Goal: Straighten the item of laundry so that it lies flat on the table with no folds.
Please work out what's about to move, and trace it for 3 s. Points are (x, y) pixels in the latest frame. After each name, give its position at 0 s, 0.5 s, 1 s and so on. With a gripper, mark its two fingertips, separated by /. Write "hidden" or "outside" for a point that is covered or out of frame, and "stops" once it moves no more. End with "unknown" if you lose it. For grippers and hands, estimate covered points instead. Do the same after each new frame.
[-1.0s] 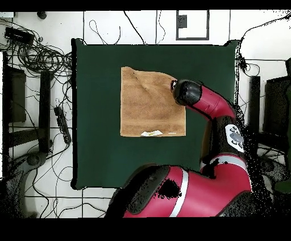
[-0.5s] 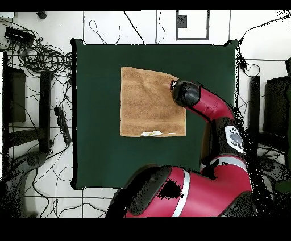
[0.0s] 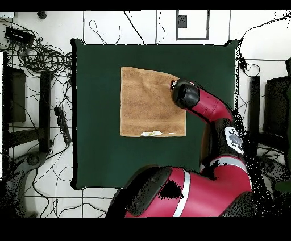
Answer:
tan towel: (152, 104) (153, 103) (154, 99) (153, 96) stops
gripper: (183, 83)/(183, 83) (184, 80)/(184, 80) (185, 66)/(185, 66) (181, 58)/(181, 58) (181, 55)/(182, 55) (184, 51)/(192, 50) (191, 48)/(200, 47)

